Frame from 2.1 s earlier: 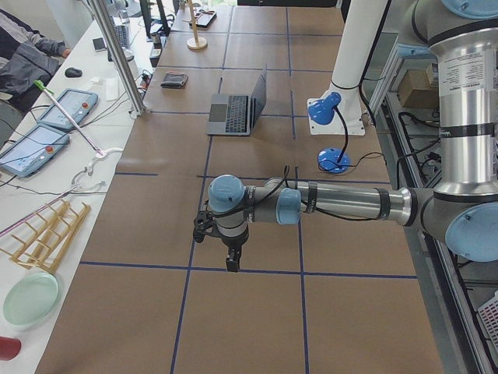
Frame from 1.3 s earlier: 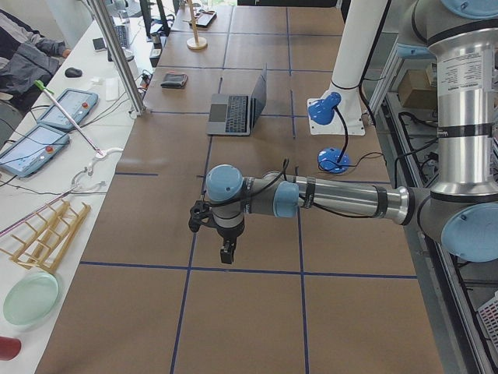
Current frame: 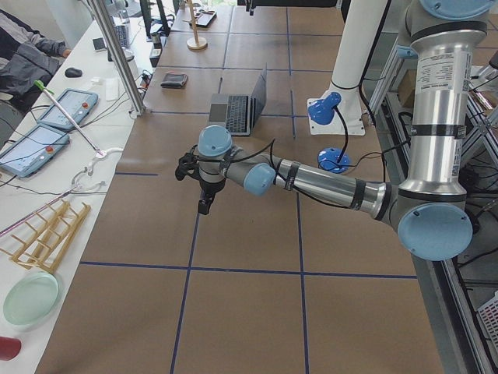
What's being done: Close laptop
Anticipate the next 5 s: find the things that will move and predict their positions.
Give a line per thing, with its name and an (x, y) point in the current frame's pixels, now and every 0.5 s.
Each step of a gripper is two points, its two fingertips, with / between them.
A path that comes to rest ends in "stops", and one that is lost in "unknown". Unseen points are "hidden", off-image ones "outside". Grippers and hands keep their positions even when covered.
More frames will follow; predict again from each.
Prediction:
robot's left gripper: (206, 212)/(217, 190) (222, 193)/(229, 172) (235, 173)/(240, 153) (251, 155)/(257, 137) (265, 147)/(269, 137) (270, 128)/(270, 128) (272, 117)/(272, 117) (272, 111)/(272, 111) (272, 110)/(272, 110) (270, 109)/(271, 109) (264, 108)/(264, 108)
robot's right gripper: (252, 18)/(248, 15) (256, 31)/(253, 30) (263, 46)/(261, 46) (277, 65)/(273, 64) (286, 72)/(283, 72) (282, 74)/(282, 74) (279, 75)/(279, 75) (277, 76)/(277, 76) (271, 74)/(271, 74) (265, 74)/(265, 74) (263, 73)/(263, 73)

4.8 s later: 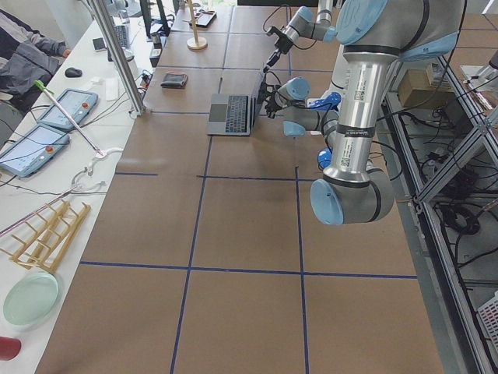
robot's left gripper: (267, 109)/(267, 109) (260, 108)/(260, 107) (253, 105)/(253, 105) (248, 105)/(248, 105) (243, 107)/(243, 107) (237, 110)/(237, 110) (232, 113)/(232, 113) (224, 119)/(224, 119) (219, 128)/(219, 128) (219, 130)/(219, 126) (223, 138)/(223, 123)
robot's right gripper: (264, 73)/(264, 73) (260, 71)/(260, 71) (255, 71)/(255, 71) (250, 70)/(250, 70) (243, 72)/(243, 72) (236, 76)/(236, 76) (232, 79)/(232, 79) (229, 85)/(229, 85) (227, 92)/(227, 92) (229, 92)/(229, 91) (231, 89)/(233, 83)

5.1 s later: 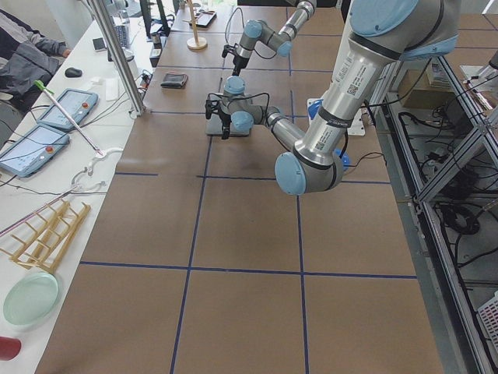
robot's left gripper: (225, 139)/(225, 124) (233, 146)/(234, 131) (229, 174)/(235, 157) (220, 214)/(227, 192) (237, 251)/(241, 224) (253, 266)/(255, 238) (252, 272)/(254, 244) (245, 270)/(249, 242) stops
robot's right gripper: (231, 88)/(234, 81) (235, 72)/(234, 64) (236, 46)/(233, 39) (242, 21)/(238, 14) (254, 8)/(252, 1) (258, 9)/(257, 2) stops

